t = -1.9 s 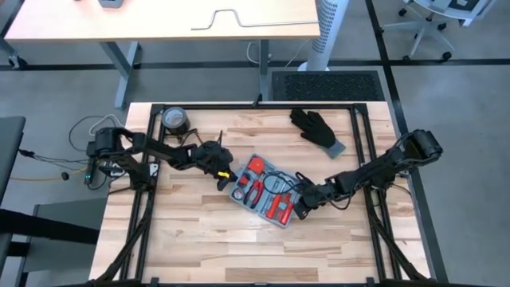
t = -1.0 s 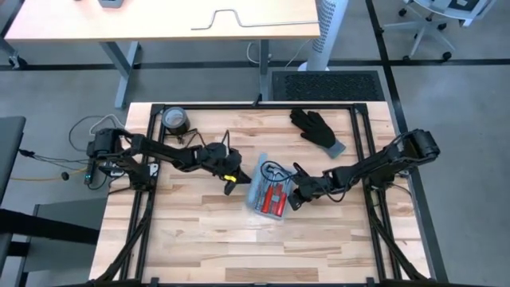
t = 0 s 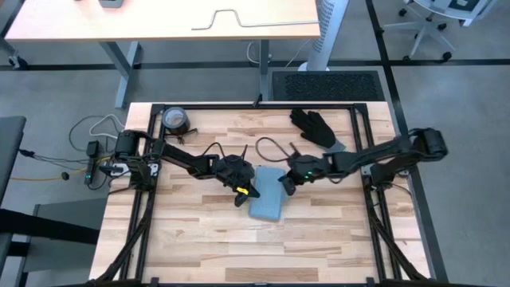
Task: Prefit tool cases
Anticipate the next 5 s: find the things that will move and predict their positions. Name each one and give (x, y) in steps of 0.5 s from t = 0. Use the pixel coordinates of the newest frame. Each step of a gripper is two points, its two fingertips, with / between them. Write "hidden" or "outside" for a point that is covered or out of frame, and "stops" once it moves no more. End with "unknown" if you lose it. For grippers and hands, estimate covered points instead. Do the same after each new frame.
light blue tool case: (268, 194) (266, 195) (265, 196) (259, 201) (253, 196) (247, 195) (251, 199) (253, 200) (256, 201) stops
left gripper: (259, 197)/(260, 195) (257, 202)/(258, 200) (255, 209)/(256, 207) (246, 210)/(247, 207) (245, 189)/(246, 187) (226, 191)/(226, 188) (230, 197)/(231, 195) (229, 198)/(229, 195) (229, 202)/(230, 199) (232, 199)/(233, 197) (227, 191)/(227, 189)
right gripper: (279, 181)/(278, 179) (277, 172)/(276, 169) (276, 170)/(275, 168) (276, 182)/(275, 179) (280, 200)/(279, 198) (273, 193)/(272, 191) (267, 198)/(266, 196) (274, 190)/(274, 187) (272, 197)/(271, 195) (271, 195)/(270, 193) (279, 184)/(278, 181)

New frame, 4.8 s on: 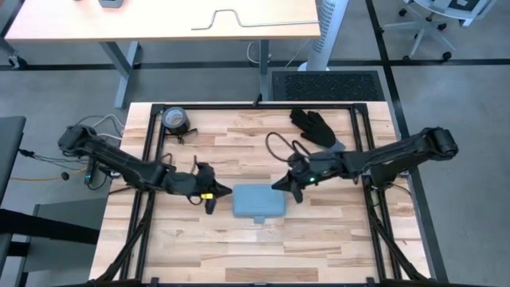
left gripper: (232, 192)/(232, 190) (219, 189)/(219, 187) (209, 187)/(209, 184) (208, 185)/(208, 182) (205, 184)/(205, 182) (202, 183)/(202, 181) (201, 169)/(201, 166) (200, 158)/(200, 155) stops
right gripper: (272, 188)/(271, 186) (289, 177)/(289, 174) (305, 165)/(305, 163) (315, 159)/(316, 156) (318, 162)/(319, 160) (321, 166)/(321, 163) stops

